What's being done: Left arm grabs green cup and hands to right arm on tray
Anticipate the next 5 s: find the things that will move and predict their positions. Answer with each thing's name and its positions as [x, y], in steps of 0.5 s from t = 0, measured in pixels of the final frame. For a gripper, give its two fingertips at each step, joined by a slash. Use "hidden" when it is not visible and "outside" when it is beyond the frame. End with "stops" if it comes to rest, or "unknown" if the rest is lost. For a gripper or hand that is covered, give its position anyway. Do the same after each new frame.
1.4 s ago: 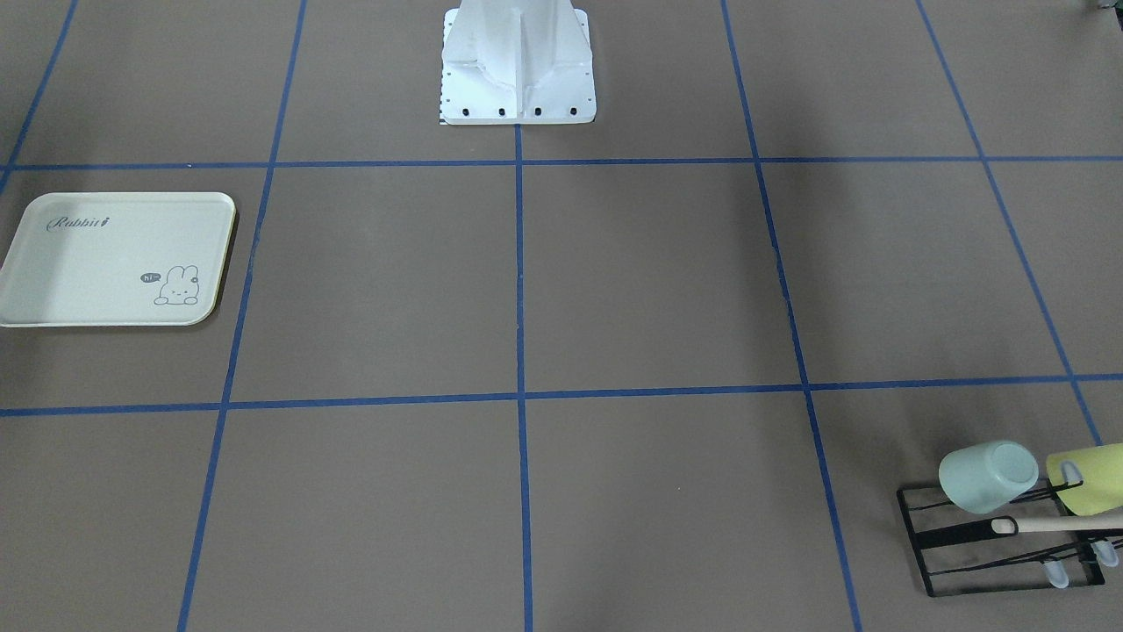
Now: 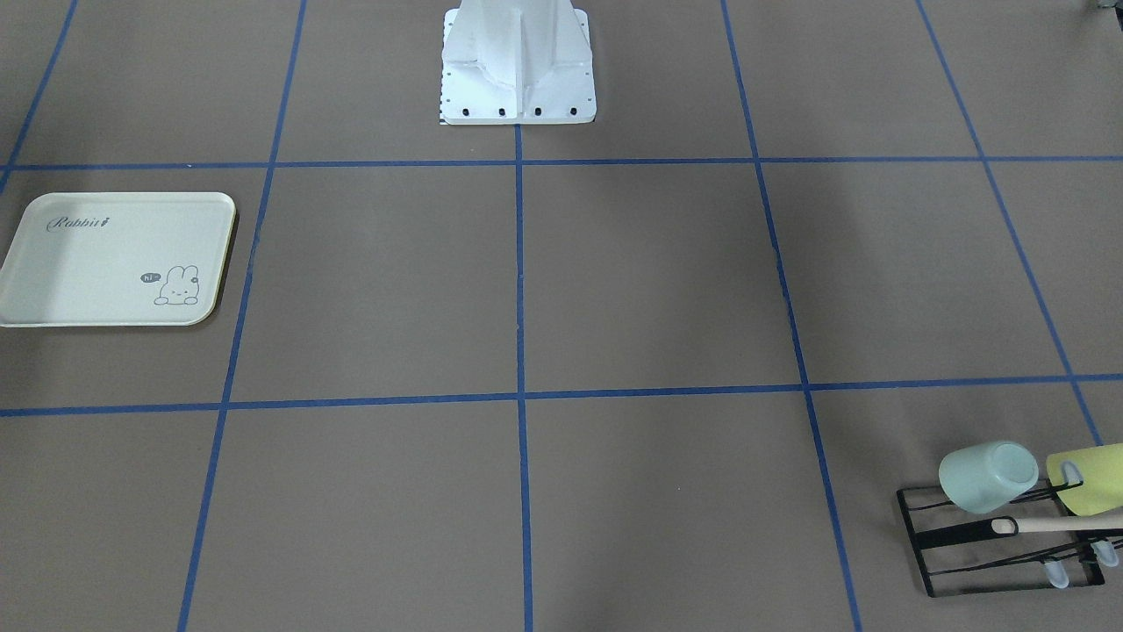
robot's left gripper: outside outside/[1078, 250] outside/[1057, 348] [1094, 386]/[1019, 397] [1036, 403]/[963, 417] [1028, 424]/[958, 435] [1022, 439]/[952, 451] [1022, 447]/[952, 459] [1030, 457]/[956, 468] [1030, 464]/[956, 476] [1037, 469]/[963, 482]

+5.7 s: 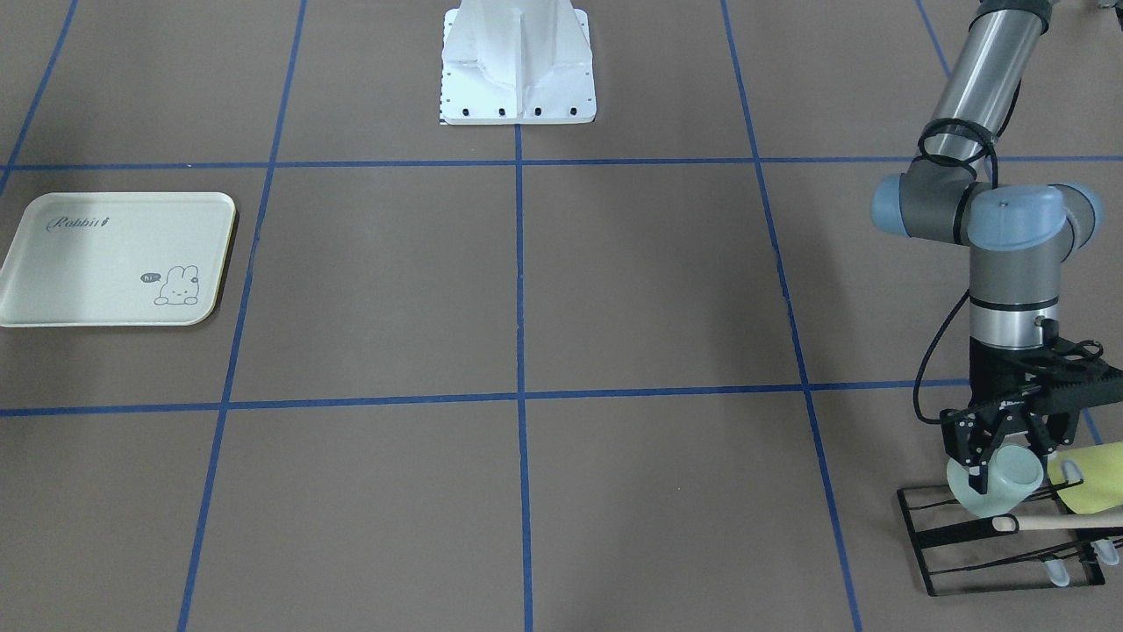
pale green cup: [995, 479] [1018, 478] [1041, 478] [1073, 469] [1110, 457] [1088, 446] [944, 378] [800, 309] [680, 244] [632, 187] [589, 139]
robot's left gripper: [1032, 479]/[979, 488] [1062, 485]/[1008, 495] [1079, 483]/[1023, 491] outside/[1089, 469] outside outside [1018, 410]/[1002, 422] [814, 326]/[802, 330] [688, 250]/[682, 259] [635, 184]/[639, 200] [586, 136]/[594, 158]
robot's right gripper: outside outside outside outside outside outside [86, 341]/[33, 357] [226, 273]/[186, 298] [307, 184]/[276, 229] [364, 105]/[342, 172] [417, 65]/[403, 143]

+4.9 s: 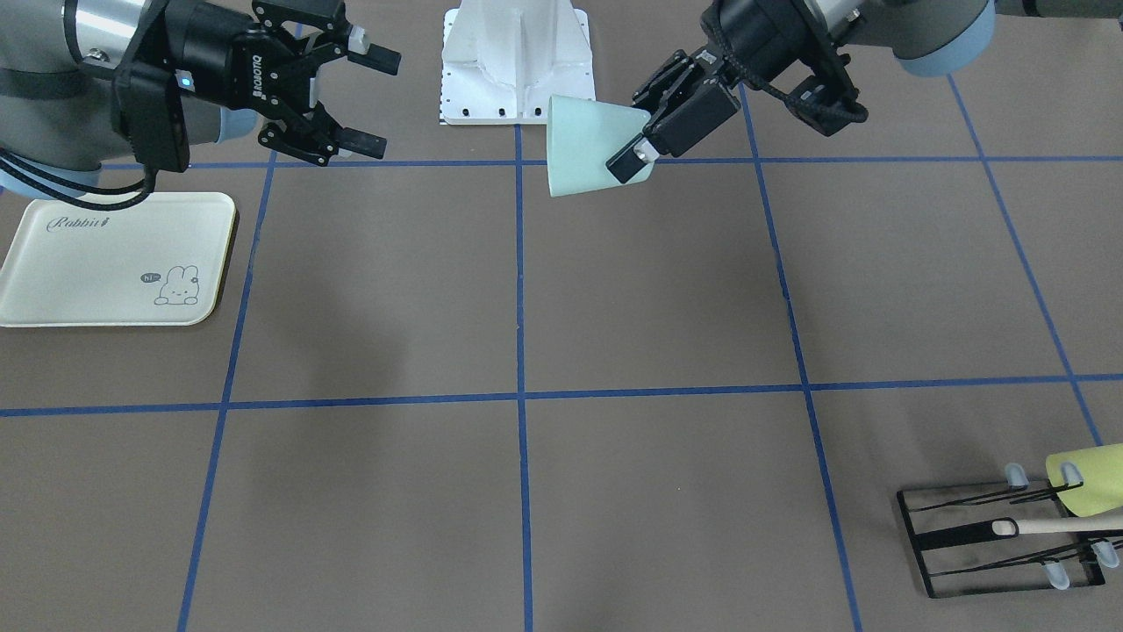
pale green cup: [597, 144] [567, 124] [537, 105] [519, 93] [518, 94] [512, 93] [499, 87] [485, 82] stops
robot's left gripper: [598, 145]/[605, 167] [560, 115]/[570, 142] [535, 102]/[543, 130] [527, 101]/[532, 130] [531, 104]/[536, 132] [520, 97]/[524, 125] [512, 91]/[514, 119] [495, 87]/[496, 114] stops
robot's right gripper: [407, 68]/[393, 146] [446, 67]/[432, 140] [459, 68]/[445, 137] [461, 72]/[448, 139] [457, 79]/[444, 144] [458, 82]/[444, 146] [459, 90]/[446, 148] [460, 94]/[448, 148] [462, 107]/[454, 139] [461, 114]/[456, 136] [459, 118]/[455, 135]

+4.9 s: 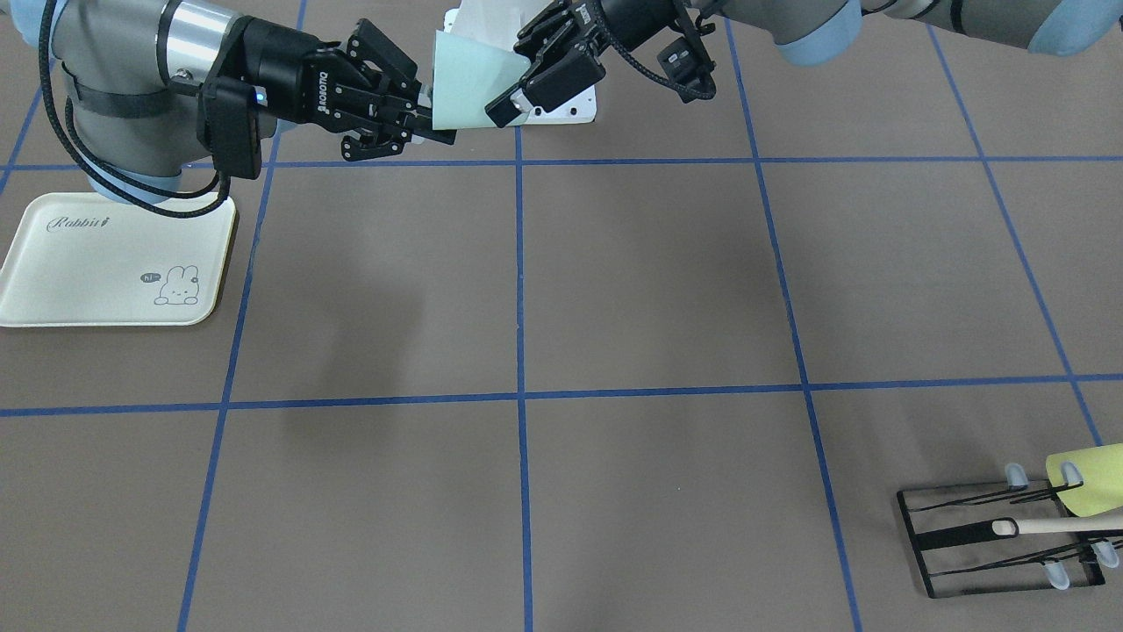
pale green cup: [481, 81] [482, 88] [484, 95] [469, 118] [448, 149] [427, 179] [351, 257] [254, 319] [141, 343] [41, 361] [43, 321]
robot's left gripper: [493, 90]/[494, 117] [493, 91]/[495, 119] [494, 94]/[496, 121] [502, 83]/[505, 120] [505, 88]/[509, 125] [507, 89]/[511, 126] [528, 117]/[521, 133] [586, 176]/[555, 168] [662, 235]/[610, 223] [779, 272]/[708, 268] [857, 283]/[778, 287]
robot's right gripper: [460, 117]/[456, 136] [458, 123]/[455, 136] [457, 127]/[455, 134] [456, 129]/[455, 132] [453, 134]/[453, 137] [410, 188]/[410, 191] [308, 289]/[307, 292] [186, 354]/[184, 356] [60, 384]/[56, 386] outside outside

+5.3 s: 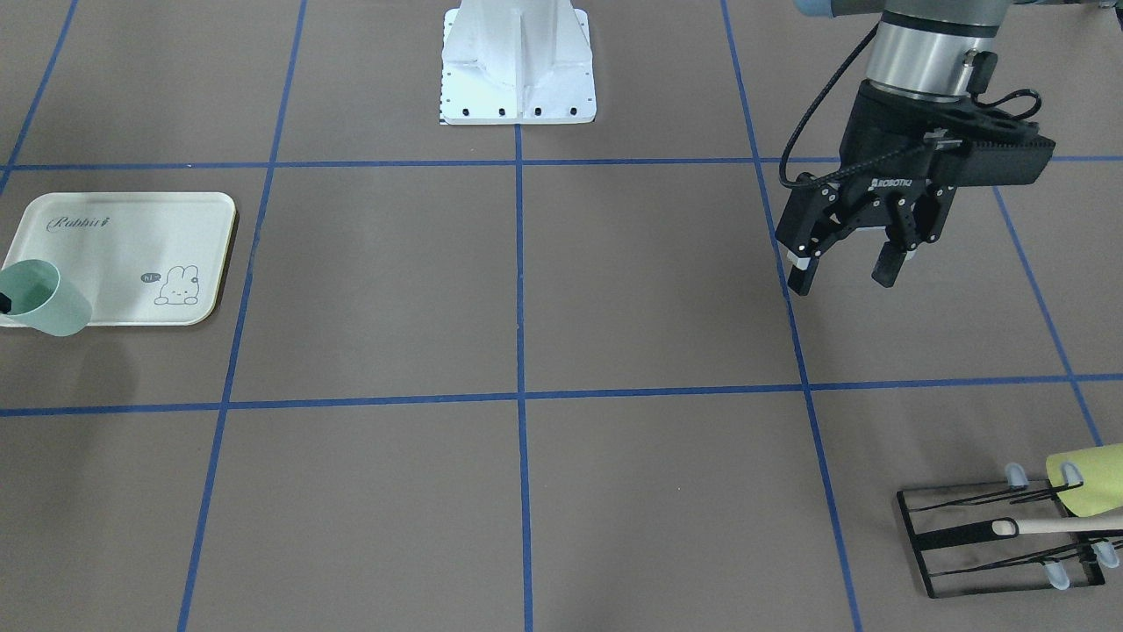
pale green cup: [44, 297] [63, 264] [74, 256] [84, 249] [93, 246] stops
robot's left gripper: [876, 284]/[799, 290] [909, 288]/[829, 295] [941, 289]/[860, 295] [958, 285]/[877, 291] [960, 285]/[880, 291] [962, 285]/[882, 292] [977, 280]/[897, 287] [1043, 278]/[955, 279] outside/[1039, 258] outside outside
robot's right gripper: [3, 314]/[0, 316] [26, 279]/[23, 281] [27, 269]/[24, 270] [49, 265]/[46, 266] [67, 260]/[64, 261] [84, 251]/[54, 267] [74, 236]/[10, 269] [29, 242]/outside outside outside outside

